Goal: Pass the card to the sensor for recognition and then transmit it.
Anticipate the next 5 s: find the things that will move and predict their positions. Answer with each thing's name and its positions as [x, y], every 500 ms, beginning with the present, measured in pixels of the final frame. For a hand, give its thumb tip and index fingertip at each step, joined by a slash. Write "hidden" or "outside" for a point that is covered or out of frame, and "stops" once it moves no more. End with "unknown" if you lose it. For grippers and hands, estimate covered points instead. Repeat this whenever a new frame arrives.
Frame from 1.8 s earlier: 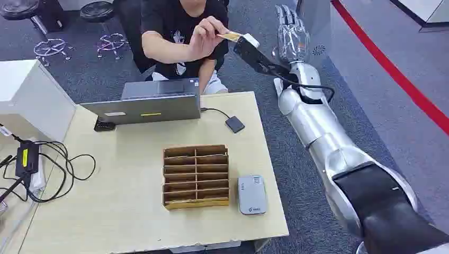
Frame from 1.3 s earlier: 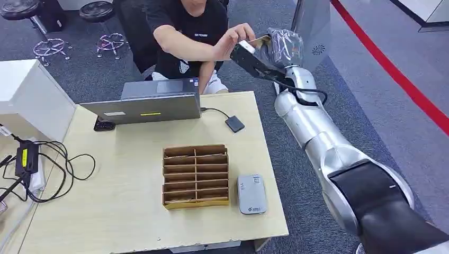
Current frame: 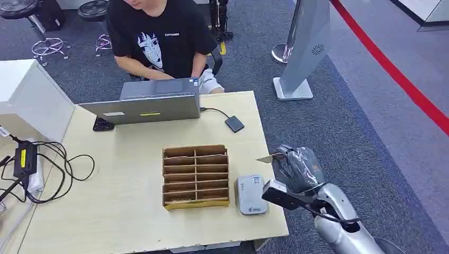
yellow card: [268, 159] [270, 167] [272, 173] [276, 177] [273, 181] [271, 183] [268, 179] [265, 157] [230, 99] [182, 57] [185, 65]
robot hand: [274, 160]/[279, 150] [275, 169]/[277, 158] [277, 175]/[276, 166] [282, 179]/[279, 168] [279, 182]/[276, 172] [276, 184]/[273, 173] [274, 181]/[270, 170] [271, 160]/[270, 148] [236, 102]/[236, 88] [187, 59]/[182, 45] [191, 67]/[187, 55]
human hand on the left: [170, 78]/[175, 81] [175, 76]/[179, 79] [177, 74]/[180, 77] [175, 76]/[177, 79] [175, 77]/[177, 80] [175, 76]/[177, 79] [175, 76]/[178, 79] [174, 76]/[178, 76] [171, 66]/[177, 61] [171, 54]/[175, 52] [180, 62]/[181, 67]
human hand on the right: [191, 81]/[189, 86] [192, 82]/[191, 87] [192, 81]/[190, 87] [191, 81]/[189, 87] [191, 81]/[189, 86] [189, 81]/[187, 86] [189, 81]/[187, 86] [189, 81]/[187, 86] [191, 85]/[189, 90] [195, 90]/[194, 95] [195, 90]/[194, 95]

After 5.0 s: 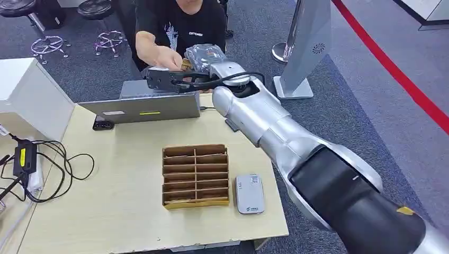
robot hand: [191, 67]/[187, 55] [196, 125]/[192, 85] [202, 182]/[198, 114] [215, 216]/[208, 151] [192, 226]/[181, 179] [185, 228]/[171, 187] [179, 226]/[164, 186] [176, 226]/[160, 186] [174, 226]/[157, 188] [176, 222]/[158, 186] [178, 216]/[161, 185]
human hand on the left: [180, 62]/[181, 67] [173, 67]/[174, 73] [166, 72]/[168, 78] [159, 76]/[161, 80] [154, 78]/[157, 82] [153, 78]/[155, 83] stops
human hand on the right: [195, 90]/[194, 95] [184, 82]/[182, 87] [173, 75]/[170, 79] [177, 77]/[173, 81] [183, 78]/[181, 83] [191, 77]/[194, 85] [189, 77]/[194, 85] [176, 64]/[178, 70] [168, 63]/[170, 68] [166, 61]/[167, 72] [164, 58]/[164, 71]

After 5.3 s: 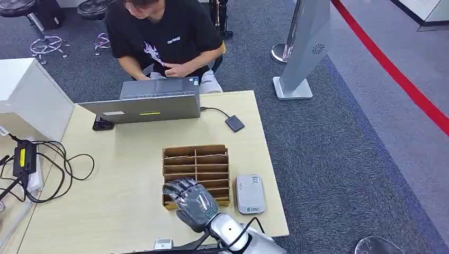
robot hand: [177, 213]/[163, 189] [175, 211]/[168, 200] [178, 197]/[172, 185] [191, 127]/[187, 118] [214, 57]/[212, 41] [222, 62]/[220, 45] [231, 67]/[227, 48] [253, 89]/[252, 68] [320, 169]/[328, 158] [317, 218]/[327, 232] [297, 242]/[312, 253]
human hand on the left: [150, 78]/[153, 83] [151, 78]/[154, 83] [152, 78]/[155, 83] [158, 72]/[160, 77] [166, 54]/[168, 58] [169, 55]/[172, 60] [172, 56]/[175, 62] [173, 61]/[177, 67] [168, 77]/[171, 81] stops
human hand on the right: [162, 64]/[165, 72] [168, 75]/[166, 79] [171, 76]/[169, 79] [183, 79]/[181, 83] [203, 82]/[202, 89] [201, 84]/[201, 91] [200, 87]/[201, 93] [197, 86]/[198, 92] [190, 78]/[189, 84] [193, 80]/[194, 86] [195, 81]/[196, 88]

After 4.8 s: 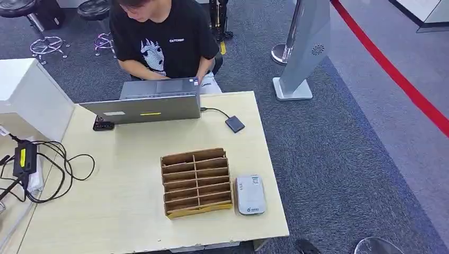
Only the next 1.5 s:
robot hand: [297, 242]/[312, 253] outside outside [314, 248]/[330, 253]

